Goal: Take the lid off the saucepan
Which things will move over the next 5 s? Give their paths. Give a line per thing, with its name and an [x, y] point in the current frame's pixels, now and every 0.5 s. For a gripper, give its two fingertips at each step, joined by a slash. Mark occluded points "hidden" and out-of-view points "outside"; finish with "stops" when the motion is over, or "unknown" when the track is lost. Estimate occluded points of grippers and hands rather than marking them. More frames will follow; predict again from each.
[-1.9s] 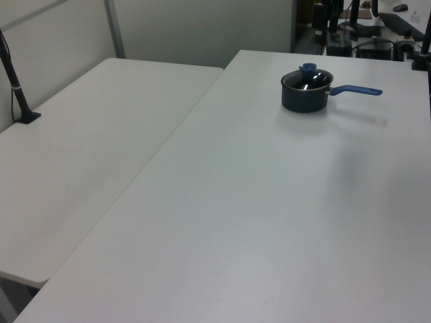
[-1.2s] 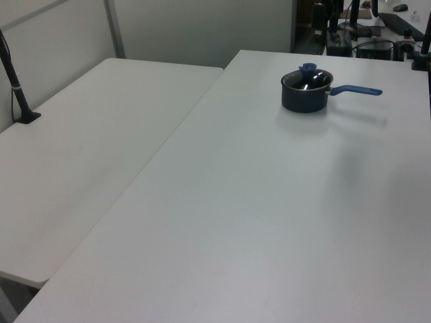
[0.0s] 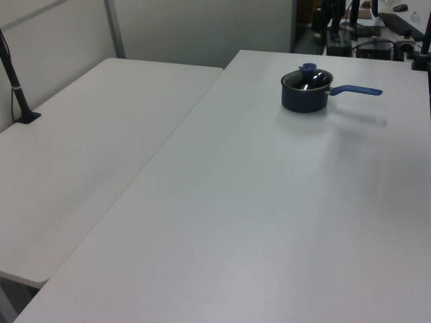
gripper: [334, 34]/[319, 45] [337, 45]/[323, 54] [323, 60]/[308, 68] [319, 63]/[304, 71] [313, 65]/[297, 73] [312, 65]/[297, 73] [313, 68]/[299, 76] [311, 71]/[300, 77] [311, 71]/[301, 77] [312, 64]/[302, 70] [311, 61]/[299, 68]

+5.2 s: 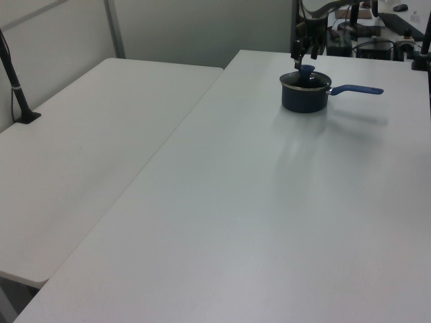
gripper: [313, 60]/[298, 69] [315, 65]/[300, 75] [315, 68]/[300, 77] [315, 69]/[300, 77] [313, 71]/[298, 77] [313, 75]/[298, 80] [313, 75]/[298, 80] [312, 74]/[298, 79] [312, 72]/[298, 77] stops

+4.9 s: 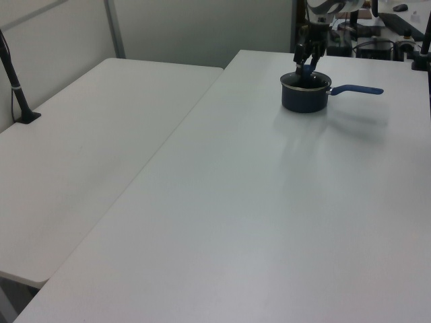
glass lid with blue knob: [306, 79] [306, 79] [306, 79] [306, 78] [306, 76] [306, 70] [302, 66] [297, 88] [286, 118] [288, 136] [301, 146]
gripper: [312, 70]/[299, 75] [311, 70]/[300, 74] [312, 71]/[301, 74] [312, 70]/[301, 74] [312, 67]/[302, 71] [311, 60]/[302, 65] [306, 52]/[297, 59] [302, 74]/[294, 82] [290, 105]/[280, 114] [291, 124]/[282, 134] [305, 132]/[298, 143]

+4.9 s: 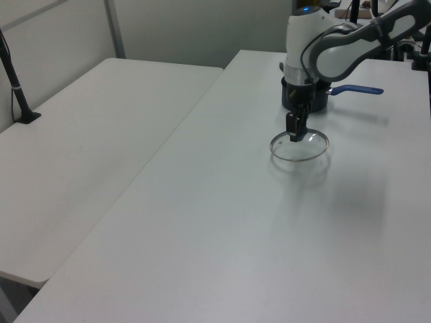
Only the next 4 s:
glass lid with blue knob: [299, 144] [311, 155] [312, 156] stops
gripper: [302, 131]/[295, 141] [314, 141]/[308, 153] [316, 142]/[311, 154] [316, 142]/[311, 154] [316, 143]/[311, 155] [322, 145]/[316, 163] [320, 125]/[312, 141] [330, 62]/[318, 75] [328, 59]/[316, 73]

